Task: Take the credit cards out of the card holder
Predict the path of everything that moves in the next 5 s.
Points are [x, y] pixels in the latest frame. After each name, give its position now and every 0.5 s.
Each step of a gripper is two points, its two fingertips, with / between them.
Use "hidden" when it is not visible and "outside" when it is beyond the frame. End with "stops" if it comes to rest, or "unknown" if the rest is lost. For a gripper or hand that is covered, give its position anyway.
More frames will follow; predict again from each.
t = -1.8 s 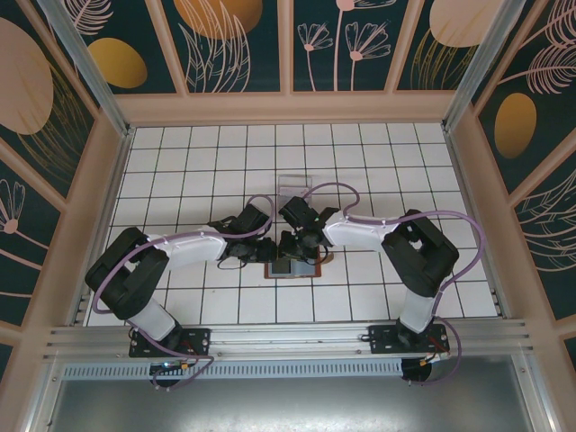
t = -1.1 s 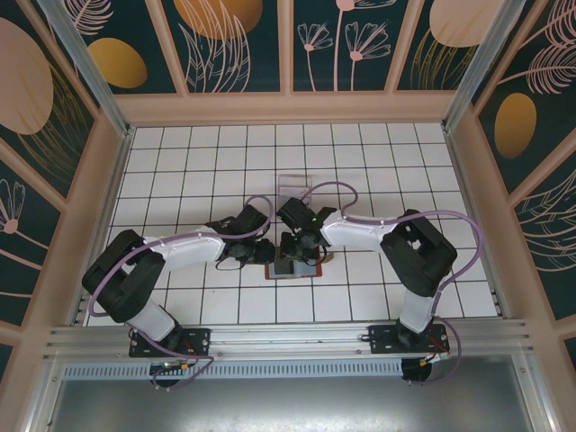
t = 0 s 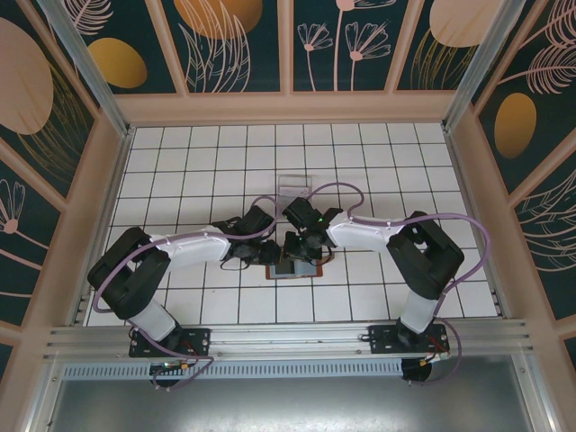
robot's right gripper: [287, 256]/[293, 257] [287, 257]/[293, 258] [286, 256]/[294, 257] [285, 256]/[292, 258] [286, 256]/[292, 258] [288, 256]/[289, 257] [288, 257]/[289, 257] [295, 254]/[296, 254] [296, 256]/[298, 257] [294, 259]/[296, 260] [302, 254]/[302, 254]

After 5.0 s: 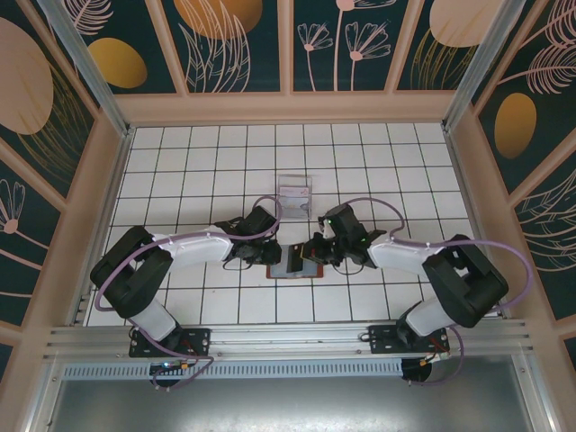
black credit card: [295, 257] [303, 229] [305, 202] [296, 187] [295, 176] [295, 181] stops
robot's left gripper: [275, 251]/[281, 251] [272, 250]/[280, 250] [267, 241]/[276, 241] [258, 248]/[267, 248] [256, 248]/[265, 248] [256, 251]/[264, 250] [257, 249]/[265, 249] [257, 248]/[266, 248] [258, 248]/[266, 248] [259, 248]/[267, 248] [263, 247]/[272, 246]
robot's right gripper: [301, 254]/[302, 254] [307, 229]/[307, 229] [307, 199]/[307, 199] [299, 185]/[299, 184] [294, 172]/[294, 172] [295, 181]/[295, 180] [294, 180]/[294, 176] [292, 168]/[292, 163] [294, 171]/[294, 166] [289, 157]/[291, 151] [298, 171]/[299, 170]

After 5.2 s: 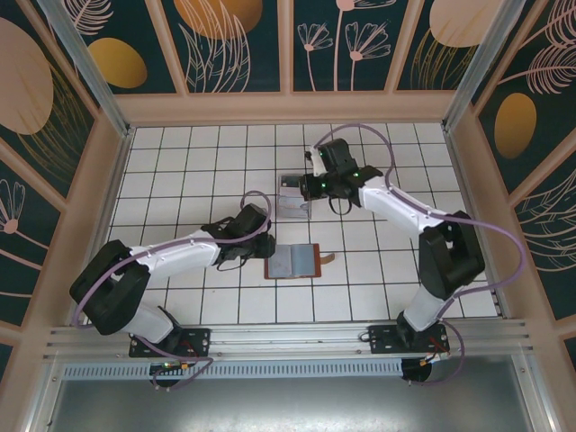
robot's left gripper: [266, 239]/[274, 239] [247, 223]/[257, 222] [237, 209]/[251, 208] [232, 216]/[247, 214] [232, 216]/[247, 214] [233, 217]/[248, 215] [235, 218]/[250, 216] [250, 226]/[263, 225] [267, 237]/[278, 237] [271, 241]/[281, 241] [270, 250]/[279, 249]
robot's right gripper: [301, 187]/[302, 186] [291, 225]/[292, 226] [275, 253]/[276, 253] [267, 262]/[270, 262] [269, 261]/[276, 261] [276, 258]/[286, 258] [286, 260]/[301, 257] [299, 262]/[315, 260] [307, 263]/[324, 261] [297, 250]/[309, 250] [282, 249]/[287, 250]

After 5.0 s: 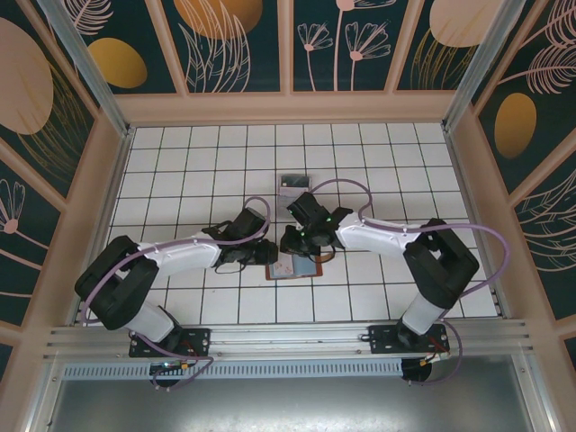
robot's right gripper: [282, 249]/[287, 250] [280, 255]/[285, 256] [284, 258]/[289, 258] [285, 257]/[291, 258] [286, 257]/[292, 258] [287, 257]/[293, 258] [287, 258]/[293, 259] [289, 258]/[294, 259] [287, 258]/[292, 260] [289, 259]/[290, 259] [292, 261]/[292, 261]

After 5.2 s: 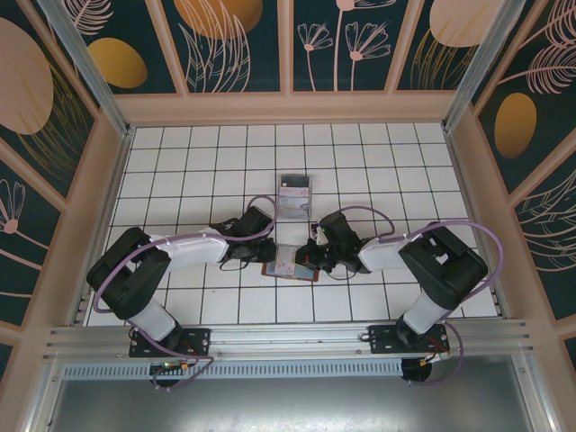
pale pink credit card: [285, 260] [294, 261] [310, 252] [311, 220] [303, 200] [298, 191] stops
robot's left gripper: [271, 248]/[276, 248] [271, 248]/[276, 248] [270, 250]/[275, 250] [264, 251]/[271, 251] [261, 243]/[269, 243] [251, 247]/[260, 247] [249, 248]/[258, 247] [249, 249]/[257, 249] [248, 250]/[257, 250] [257, 255]/[264, 255] [260, 256]/[266, 256]
robot's right gripper: [294, 261]/[294, 261] [302, 260]/[302, 260] [313, 250]/[313, 251] [313, 217]/[313, 217] [308, 195]/[308, 195] [304, 186]/[304, 185] [297, 182]/[297, 182] [295, 190]/[295, 188] [294, 179]/[295, 173] [292, 164]/[295, 158] [293, 198]/[297, 196]

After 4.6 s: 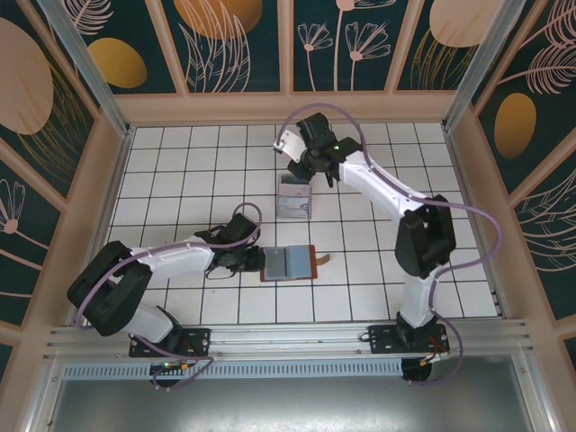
robot's left gripper: [259, 257]/[265, 256] [260, 254]/[266, 254] [250, 238]/[257, 237] [241, 229]/[249, 228] [239, 235]/[247, 234] [240, 236]/[248, 235] [241, 236]/[249, 235] [243, 236]/[251, 235] [250, 238]/[257, 237] [262, 240]/[270, 240] [268, 244]/[276, 244]
robot's right gripper: [292, 165]/[296, 159] [292, 202]/[295, 201] [285, 228]/[287, 228] [273, 253]/[275, 253] [262, 258]/[268, 258] [264, 261]/[273, 261] [273, 262]/[286, 261] [285, 261]/[301, 259] [300, 262]/[316, 261] [310, 265]/[326, 265] [304, 265]/[315, 266]

